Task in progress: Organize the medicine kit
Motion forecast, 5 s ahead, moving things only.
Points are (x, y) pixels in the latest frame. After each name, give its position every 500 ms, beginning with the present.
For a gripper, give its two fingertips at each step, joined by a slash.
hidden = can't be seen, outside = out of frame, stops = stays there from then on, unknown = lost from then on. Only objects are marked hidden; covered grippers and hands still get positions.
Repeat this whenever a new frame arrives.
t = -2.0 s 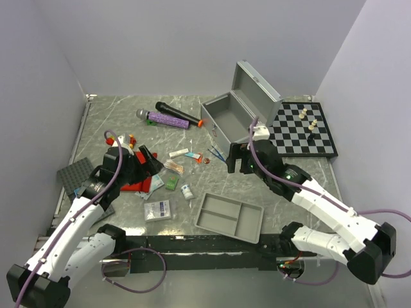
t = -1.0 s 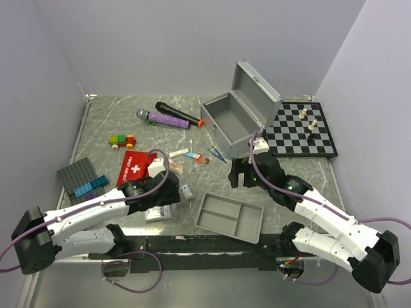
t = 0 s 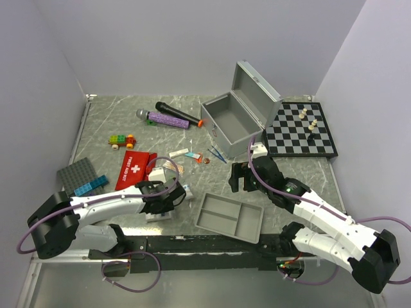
white gauze packet: (158, 212) (161, 212) (198, 205) (221, 205) (240, 207) (255, 215) (252, 216) (249, 218) stops
robot's left gripper: (160, 208)/(168, 206) (165, 207)/(165, 207) (198, 199)/(198, 199) (228, 208)/(228, 208) (240, 219)/(240, 219) (254, 226)/(254, 226) (252, 225)/(251, 230) (249, 209)/(248, 224) (205, 193)/(213, 200) (183, 188)/(193, 189) (173, 189)/(183, 188)
robot's right gripper: (230, 181)/(250, 177) (230, 181)/(250, 177) (234, 175)/(255, 172) (253, 164)/(274, 170) (254, 168)/(275, 174) (254, 170)/(275, 176) (254, 172)/(275, 178) (253, 173)/(272, 178) (235, 192)/(249, 190) (234, 201)/(243, 201) (233, 206)/(242, 206)

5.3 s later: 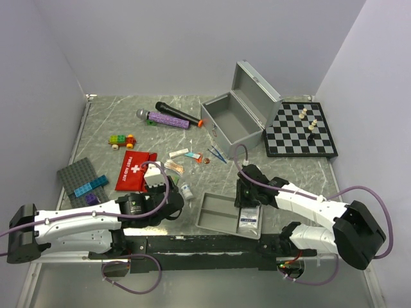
white gauze packet: (249, 218) (246, 212) (243, 207) (240, 201) stops
gray divided tray: (229, 215) (226, 210) (223, 205) (220, 200) stops
bag of cotton swabs: (173, 167) (173, 167) (173, 167) (173, 167) (173, 167) (173, 167) (171, 168) (191, 176) (209, 186) (214, 191) (211, 189)
robot's left gripper: (168, 189)/(177, 187) (166, 186)/(173, 185) (165, 186)/(174, 185) (157, 178)/(169, 174) (163, 171)/(174, 166) (169, 168)/(177, 164) (170, 165)/(170, 164) (188, 169)/(189, 169) (202, 177)/(202, 177) (204, 188)/(210, 183) (196, 181)/(203, 175)
robot's right gripper: (235, 204)/(240, 205) (236, 194)/(238, 195) (227, 186)/(234, 188) (231, 180)/(245, 183) (233, 182)/(248, 183) (234, 184)/(249, 184) (234, 184)/(249, 185) (234, 184)/(250, 184) (235, 182)/(250, 182) (236, 181)/(251, 181) (229, 187)/(242, 185)

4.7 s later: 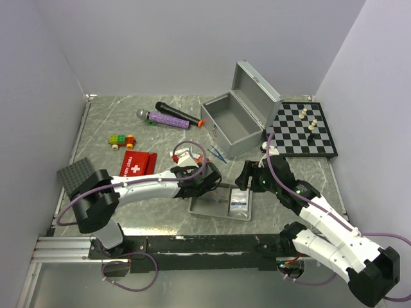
robot's left gripper: (202, 189)/(211, 183) (184, 184)/(190, 179) (168, 190)/(174, 185) (165, 189)/(170, 184) (150, 190)/(163, 178) (148, 187)/(159, 179) (155, 180)/(164, 175) (153, 181)/(162, 176) (154, 180)/(157, 178) (155, 179)/(155, 179) (153, 183)/(160, 180)
robot's right gripper: (236, 181)/(251, 181) (221, 194)/(233, 190) (219, 193)/(228, 191) (222, 182)/(233, 179) (212, 188)/(217, 186) (209, 182)/(219, 179) (218, 187)/(229, 184) stops

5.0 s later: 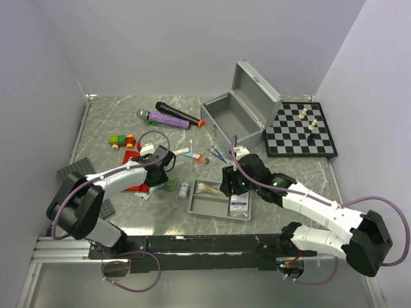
teal and white packet: (152, 185) (152, 185) (151, 185) hidden hidden hidden hidden hidden (210, 207) stops
robot's left gripper: (154, 183)/(160, 180) (155, 180)/(164, 177) (157, 178)/(158, 178) (154, 171)/(154, 171) (197, 179)/(197, 179) (216, 194)/(216, 194) (216, 202)/(217, 203) (206, 195)/(215, 199) (148, 193)/(159, 189) (145, 187)/(155, 183) (151, 183)/(157, 181)
robot's right gripper: (221, 188)/(231, 185) (220, 188)/(231, 185) (221, 188)/(232, 184) (222, 187)/(233, 183) (227, 185)/(239, 182) (236, 184)/(248, 180) (237, 184)/(250, 181) (237, 186)/(250, 183) (233, 188)/(246, 185) stops

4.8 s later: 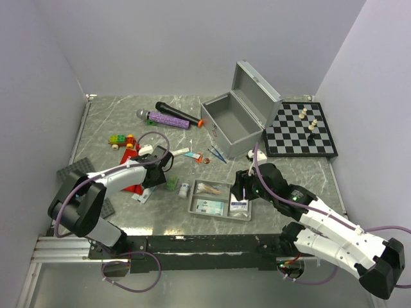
teal and white packet: (146, 191) (150, 189) hidden hidden hidden hidden hidden hidden (198, 204) stops
robot's left gripper: (147, 185)/(157, 182) (153, 182)/(155, 181) (155, 176)/(155, 176) (216, 186)/(216, 186) (220, 197)/(220, 197) (218, 201)/(218, 201) (215, 199)/(220, 203) (206, 193)/(212, 195) (169, 200)/(183, 197) (176, 199)/(184, 197) (179, 205)/(185, 203)
robot's right gripper: (231, 189)/(244, 186) (231, 190)/(244, 186) (231, 189)/(244, 186) (234, 186)/(247, 182) (239, 185)/(254, 182) (242, 187)/(257, 184) (242, 188)/(258, 185) (239, 186)/(255, 183) stops

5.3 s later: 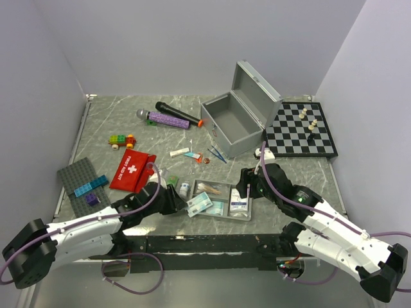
teal and white packet: (199, 204) (200, 204) (202, 202) (211, 200) (211, 206) stops
robot's left gripper: (181, 205)/(186, 204) (186, 205)/(186, 205) (190, 197)/(190, 197) (202, 194)/(202, 194) (193, 189)/(201, 193) (174, 187)/(180, 185) (156, 179)/(167, 173) (156, 178)/(167, 171) (132, 180)/(143, 169) (127, 177)/(139, 168) (135, 176)/(136, 175)
robot's right gripper: (237, 186)/(252, 183) (237, 186)/(252, 183) (236, 186)/(251, 183) (236, 186)/(252, 183) (236, 187)/(251, 183) (230, 192)/(241, 189) (233, 185)/(247, 183) (226, 137)/(242, 138) (211, 148)/(227, 146) (215, 165)/(230, 163) (217, 167)/(232, 164)

